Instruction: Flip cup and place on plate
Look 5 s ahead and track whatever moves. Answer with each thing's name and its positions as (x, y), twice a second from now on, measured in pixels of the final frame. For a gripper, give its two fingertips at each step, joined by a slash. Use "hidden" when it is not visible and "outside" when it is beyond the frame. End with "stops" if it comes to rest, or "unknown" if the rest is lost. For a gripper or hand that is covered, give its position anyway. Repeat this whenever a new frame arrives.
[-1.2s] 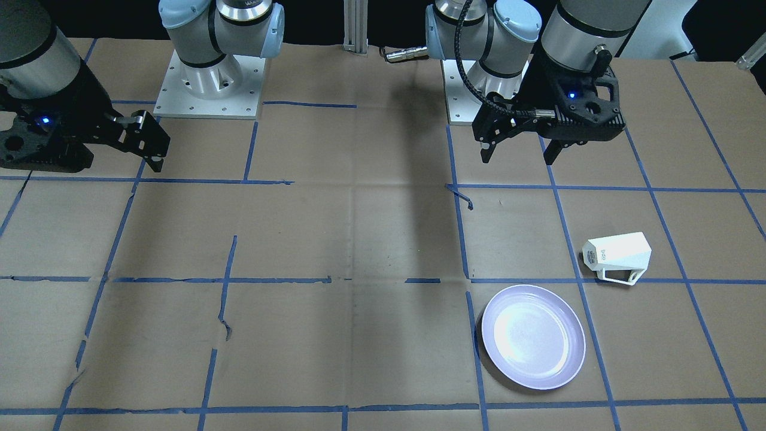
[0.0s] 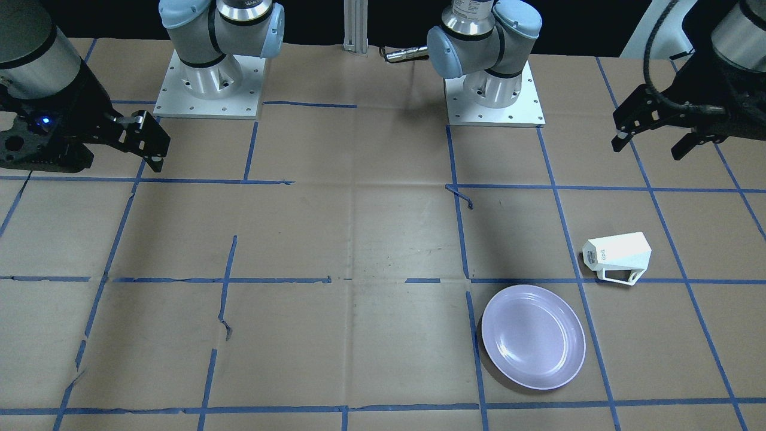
white angular cup: (618, 255) (618, 255) (618, 255) (618, 255) (618, 255) (618, 255) (619, 254) (621, 253) (617, 258) (586, 290) (554, 322)
robot's left gripper: (672, 155)/(617, 148) (732, 165)/(687, 152) (729, 200)/(699, 182) (688, 239)/(670, 220) (656, 248)/(646, 227) (641, 253)/(634, 232) (636, 243)/(635, 240) (647, 238)/(646, 236) (598, 250)/(596, 248) (547, 282)/(545, 281) (535, 306)/(533, 305)

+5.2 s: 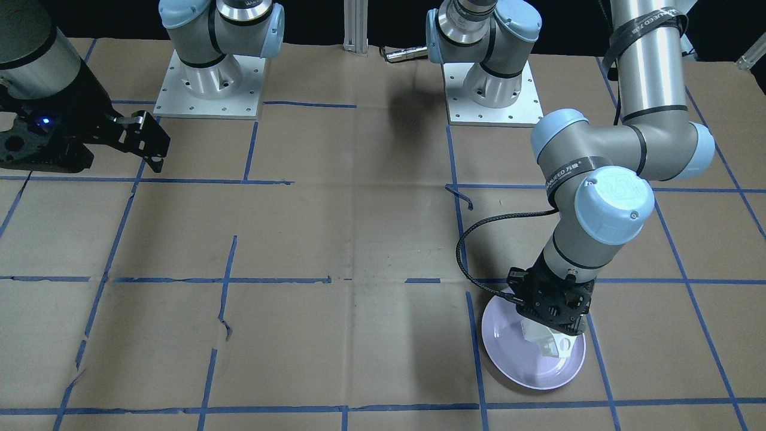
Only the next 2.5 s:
robot's left gripper: (534, 310)/(531, 309) (528, 313)/(523, 311) (543, 309)/(505, 296) (551, 264)/(496, 259) (533, 207)/(472, 203) (537, 177)/(476, 174)

